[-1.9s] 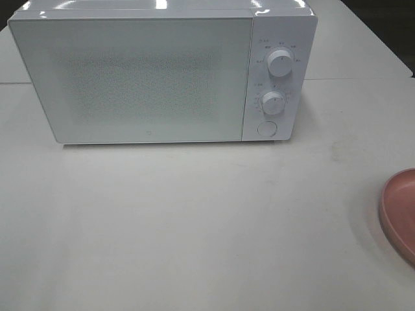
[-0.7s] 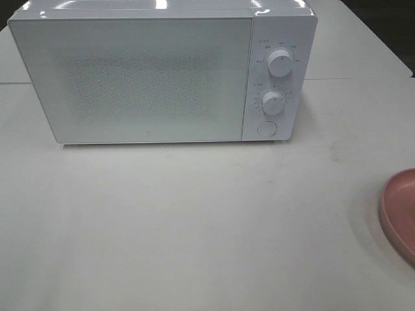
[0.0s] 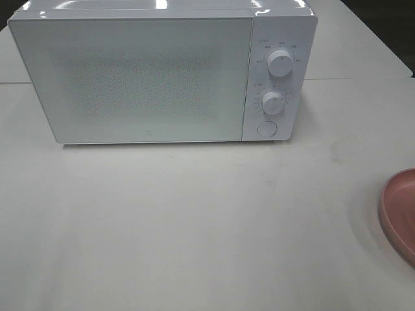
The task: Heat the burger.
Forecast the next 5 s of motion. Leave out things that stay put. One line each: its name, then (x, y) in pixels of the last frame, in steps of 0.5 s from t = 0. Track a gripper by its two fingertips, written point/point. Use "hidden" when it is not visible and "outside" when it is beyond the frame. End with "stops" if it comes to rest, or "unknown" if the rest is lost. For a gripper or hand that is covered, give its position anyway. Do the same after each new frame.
black robot gripper: outside outside (390, 114)/(401, 117) (376, 130)/(386, 132) (336, 139)/(344, 140) (290, 145)/(295, 145) (277, 149)/(281, 149) (278, 144)/(282, 144) (289, 143)/(293, 141) (297, 151)/(298, 147) (292, 148)/(294, 144)

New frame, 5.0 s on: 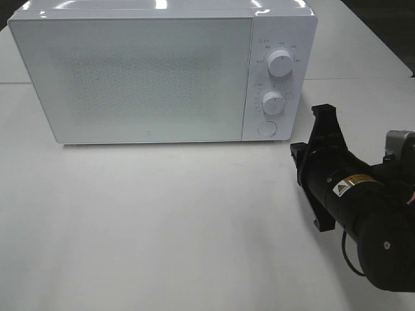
white microwave door: (139, 80) (139, 80) (139, 80) (139, 80) (139, 80) (139, 80) (139, 80) (139, 80) (139, 81) (119, 114) (98, 134)
black robot gripper: (292, 148)/(294, 144) (275, 152)/(276, 148) (271, 141)/(272, 137) (269, 138)/(270, 135) (267, 136)/(268, 133) (265, 133)/(266, 130) (264, 131)/(265, 128) stops

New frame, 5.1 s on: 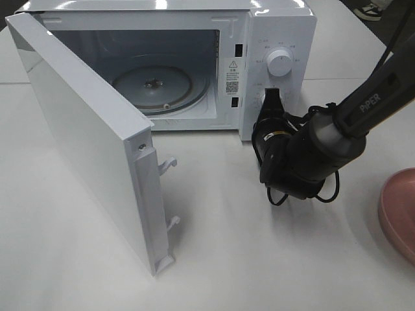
black robot gripper: (263, 129)/(263, 126) (263, 130)/(263, 126) (254, 132)/(254, 128) (252, 147)/(254, 144) (251, 163)/(254, 159) (260, 189)/(263, 188) (270, 219)/(275, 219) (320, 225)/(325, 225) (372, 225)/(378, 225) (364, 218)/(396, 213) (357, 212)/(414, 200)

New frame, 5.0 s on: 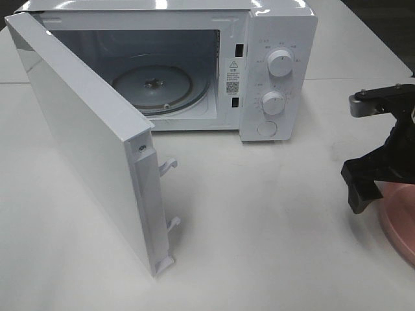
pink plate: (414, 219) (414, 219) (414, 219) (414, 219) (414, 219) (414, 219) (414, 214) (414, 210) (414, 209) (414, 208) (414, 205)
black robot gripper: (357, 212)/(414, 200) (357, 229)/(414, 218) (357, 240)/(414, 229) (357, 240)/(407, 233) (378, 235)/(393, 231) (382, 235)/(390, 230) (390, 234)/(396, 229) (390, 232)/(396, 227) (397, 238)/(403, 232) (399, 242)/(404, 235) (392, 244)/(396, 236)

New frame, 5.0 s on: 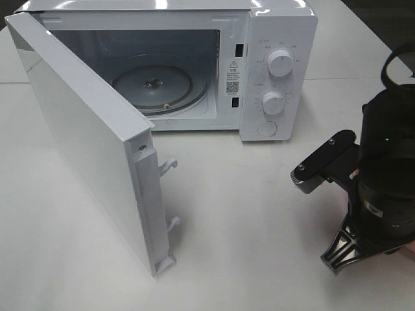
pink plate: (414, 205) (404, 200) (384, 193) (360, 182) (326, 175) (301, 169) (279, 163) (255, 157) (231, 150) (222, 147) (216, 144)
burger: hidden hidden (397, 165) (379, 155) (339, 148) (306, 141) (275, 135) (248, 128) (225, 121) (217, 118) (209, 114)
black robot gripper: (392, 244)/(396, 236) (386, 243)/(390, 235) (377, 236)/(380, 227) (364, 223)/(367, 214) (344, 210)/(346, 201) (327, 201)/(329, 191) (311, 192)/(313, 183) (293, 182)/(295, 174) (274, 172)/(276, 164) (269, 168)/(271, 160) (261, 165)/(263, 156)

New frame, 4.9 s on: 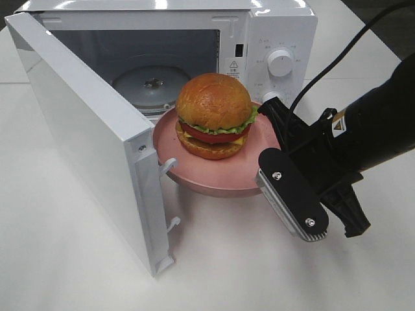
pink plate: (220, 146) (200, 136) (187, 123) (178, 117) (169, 110) (162, 106) (156, 100) (150, 91) (146, 85) (143, 80) (148, 77)
burger: (214, 116) (191, 108) (181, 94) (172, 90) (163, 86) (157, 84) (152, 80) (147, 71) (145, 64) (144, 58) (148, 57)
black robot gripper: (267, 167)/(268, 158) (241, 157)/(243, 148) (224, 141)/(226, 133) (211, 135)/(213, 128) (199, 128)/(201, 121) (189, 123)/(191, 116) (179, 116)/(181, 109) (171, 108)/(173, 101) (164, 103)/(166, 96) (159, 98)/(161, 92) (163, 96)/(165, 89)

